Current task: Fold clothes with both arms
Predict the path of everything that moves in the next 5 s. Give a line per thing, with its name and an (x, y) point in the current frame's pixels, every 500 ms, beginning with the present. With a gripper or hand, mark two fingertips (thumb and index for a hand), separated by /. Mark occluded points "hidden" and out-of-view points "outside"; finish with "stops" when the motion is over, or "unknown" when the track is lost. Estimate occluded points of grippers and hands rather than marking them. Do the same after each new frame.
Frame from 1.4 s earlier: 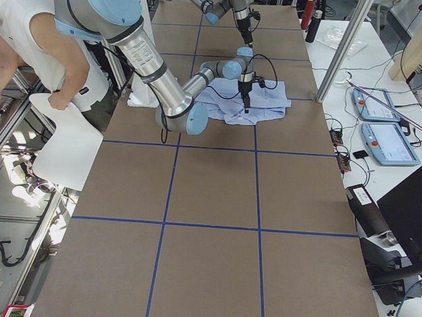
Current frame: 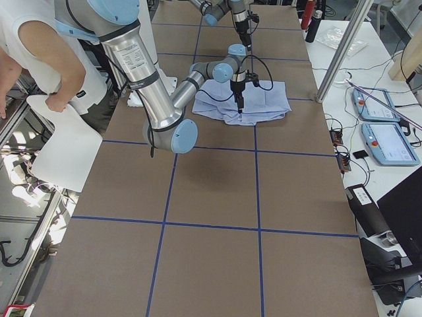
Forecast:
robot's right gripper: (236, 103)/(240, 113) (223, 93)/(223, 103) (223, 92)/(220, 101) (219, 96)/(216, 103) (218, 98)/(215, 106) (215, 104)/(212, 111) (209, 115)/(206, 122) (206, 113)/(204, 121) (218, 104)/(218, 114) (220, 109)/(221, 119) (225, 115)/(225, 125)

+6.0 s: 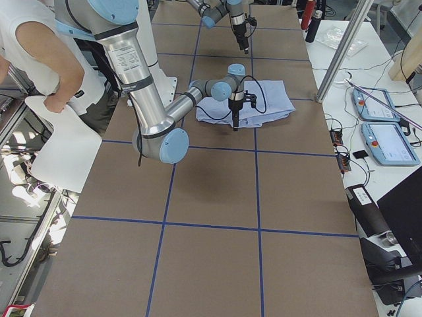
white curved sheet: (66, 145) (66, 145) (66, 144) (67, 144) (67, 143) (69, 142) (71, 139) (74, 134) stops
hand on the right: (45, 103)/(49, 110) (45, 103)/(49, 110) (45, 102)/(49, 110) (45, 102)/(49, 110) (48, 100)/(52, 108) (52, 98)/(56, 106) (59, 95)/(62, 103) (67, 91)/(71, 99) (70, 90)/(74, 97) stops
hand on the left: outside outside outside (26, 90)/(16, 91) outside outside outside (38, 53)/(32, 52) stops
robot's left gripper: (242, 51)/(246, 54) (243, 50)/(247, 53) (237, 54)/(241, 57) (216, 64)/(221, 67) (201, 73)/(207, 76) (197, 81)/(203, 84) (198, 84)/(204, 87) (199, 86)/(203, 88) (200, 83)/(200, 83) (203, 81)/(203, 81) (204, 81)/(204, 81)
robot's right gripper: (235, 120)/(236, 130) (246, 116)/(247, 127) (245, 101)/(247, 114) (237, 91)/(237, 105) (234, 89)/(235, 103) (234, 88)/(234, 102) (234, 89)/(234, 103) (233, 89)/(234, 103) (233, 89)/(233, 103) (226, 86)/(223, 99) (216, 90)/(209, 101)

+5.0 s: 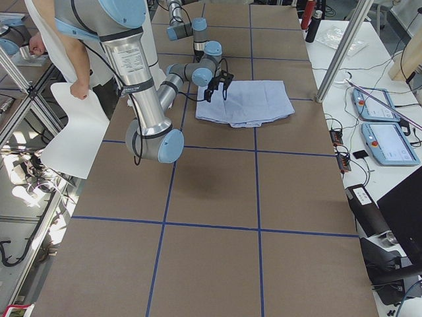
white curved sheet: (75, 132) (76, 132) (76, 131) (76, 130) (77, 131) (75, 134) (72, 139) (68, 145) (64, 150) (60, 154) (60, 155)
hand on the right: (71, 90)/(75, 97) (72, 89)/(75, 97) (73, 88)/(77, 96) (74, 87)/(78, 95) (80, 88)/(84, 96) (78, 91)/(82, 100) (71, 95)/(76, 104) (58, 101)/(63, 110) (45, 107)/(51, 116) (35, 111)/(42, 120) (33, 112)/(40, 122)
hand on the left: (41, 54)/(32, 54) outside outside outside (50, 51)/(45, 50) (51, 56)/(46, 57) (52, 65)/(47, 68) (37, 78)/(31, 81) (21, 90)/(14, 93) (10, 100)/(2, 102) outside
robot's right gripper: (215, 91)/(209, 102) (207, 99)/(200, 108) (203, 104)/(196, 114) (201, 111)/(194, 120) (201, 111)/(194, 120) (199, 112)/(192, 121) (198, 112)/(192, 121) (198, 112)/(192, 120) (197, 114)/(193, 119) (196, 116)/(195, 117) (197, 113)/(196, 114)

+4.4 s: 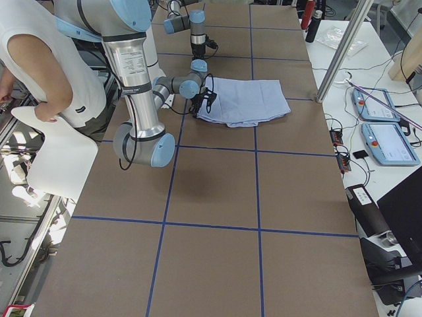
light blue shirt: (242, 102) (241, 101) (240, 100) (232, 100) (224, 100) (217, 98) (210, 95) (208, 93) (212, 93) (216, 94) (217, 95)
hand on the left: (10, 100)/(2, 102) outside outside outside outside (6, 115)/(1, 119) (7, 115)/(1, 120) (7, 116)/(1, 120) outside outside outside
robot's left gripper: (200, 76)/(200, 76) (200, 76)/(200, 76) (198, 73)/(198, 73) (191, 68)/(191, 68) (183, 61)/(183, 61) (185, 55)/(185, 55) (179, 49)/(179, 49) (181, 50)/(181, 50) (201, 53)/(201, 53) (215, 58)/(215, 58) (227, 66)/(227, 66)
robot's right gripper: (196, 115)/(194, 117) (197, 115)/(196, 116) (193, 107)/(192, 108) (182, 97)/(182, 97) (176, 88)/(176, 89) (184, 83)/(184, 84) (174, 78)/(173, 79) (182, 74)/(182, 75) (205, 79)/(205, 80) (217, 85)/(216, 86) (226, 88)/(226, 89)

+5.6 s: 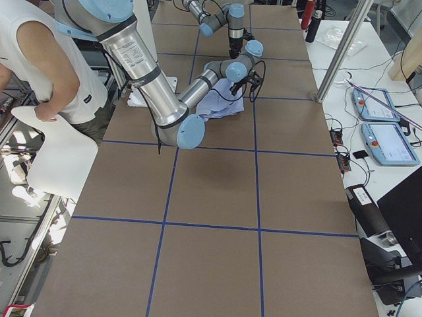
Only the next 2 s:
robot's left gripper: (235, 69)/(235, 69) (237, 69)/(237, 69) (241, 58)/(247, 61) (239, 40)/(245, 45) (244, 19)/(245, 26)
robot's right gripper: (233, 94)/(233, 94) (236, 90)/(235, 91) (245, 87)/(240, 93) (250, 79)/(243, 91) (263, 93)/(261, 106)

